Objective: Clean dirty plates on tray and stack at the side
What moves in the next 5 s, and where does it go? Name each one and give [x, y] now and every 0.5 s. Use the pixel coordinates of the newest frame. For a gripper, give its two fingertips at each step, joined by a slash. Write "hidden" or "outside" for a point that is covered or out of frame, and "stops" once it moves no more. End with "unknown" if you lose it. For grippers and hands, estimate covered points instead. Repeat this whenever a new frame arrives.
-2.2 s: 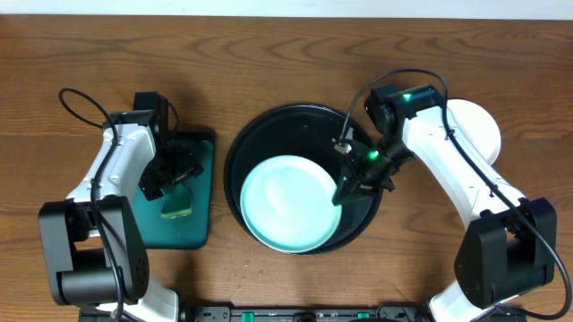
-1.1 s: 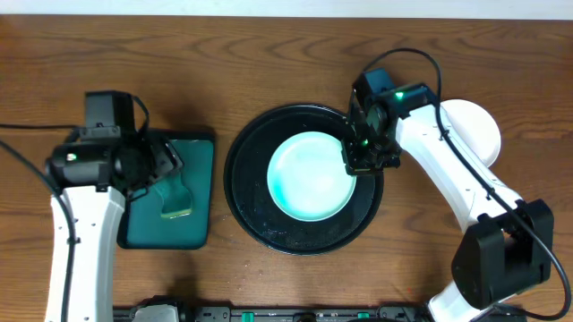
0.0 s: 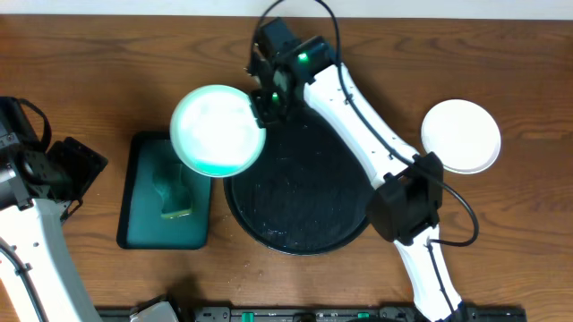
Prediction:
mint green plate: [218, 131] [194, 139] [170, 148] [177, 135] [177, 124] [180, 126] [190, 132] [253, 116] [363, 75] [419, 112] [463, 140]
robot's left gripper: [64, 203]/[92, 165] [66, 205]/[93, 167] [65, 205]/[93, 167] [65, 205]/[93, 167] [65, 204]/[93, 166] [65, 204]/[93, 166] [65, 204]/[93, 166] [76, 196]/[105, 160] [151, 162]/[186, 147] [202, 156]/[238, 152] [203, 156]/[239, 152]
robot's right gripper: [258, 121]/[258, 121] [218, 125]/[218, 125] [202, 121]/[202, 121] [197, 108]/[197, 108] [194, 100]/[194, 100] [190, 102]/[190, 102] [202, 121]/[202, 121] [274, 93]/[274, 93] [422, 73]/[422, 73] [486, 121]/[486, 121] [508, 165]/[508, 165]

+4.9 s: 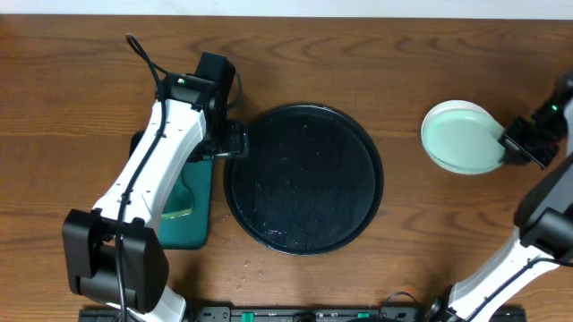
robot's left gripper: [203, 156]/[239, 152] [203, 156]/[239, 152] [204, 152]/[240, 148] [174, 132]/[216, 125] [85, 185]/[137, 169] [50, 215]/[103, 192] [49, 215]/[103, 192] [54, 217]/[110, 197] [66, 166]/[119, 150] [93, 165]/[140, 161] [101, 173]/[147, 171]
robot's right gripper: [503, 161]/[503, 161] [494, 155]/[494, 155] [482, 139]/[507, 161] [439, 93]/[482, 102] [433, 98]/[480, 103] [436, 99]/[484, 103] stops

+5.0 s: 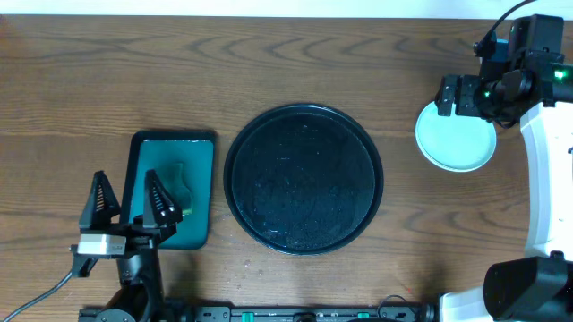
robot's left gripper: [101, 173]/[147, 171] [117, 172]/[159, 169] [150, 186]/[186, 180] stops
robot's right gripper: [436, 99]/[485, 103] [436, 99]/[485, 103] [436, 99]/[485, 103] [436, 99]/[485, 103] [436, 99]/[485, 103] [438, 99]/[487, 103] [484, 68]/[551, 72] [467, 147]/[526, 151] [432, 173]/[478, 171] [416, 176]/[460, 173] [394, 189]/[441, 178]

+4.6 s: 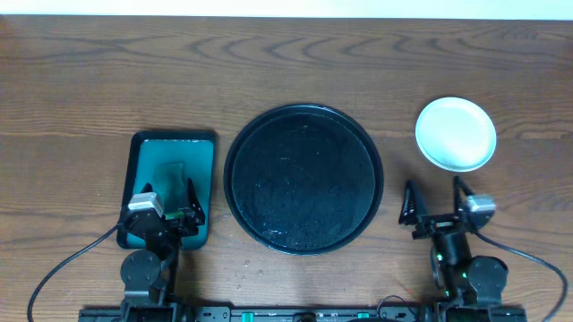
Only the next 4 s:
robot's right gripper: [408, 181]/[451, 178] [394, 190]/[440, 177] stops

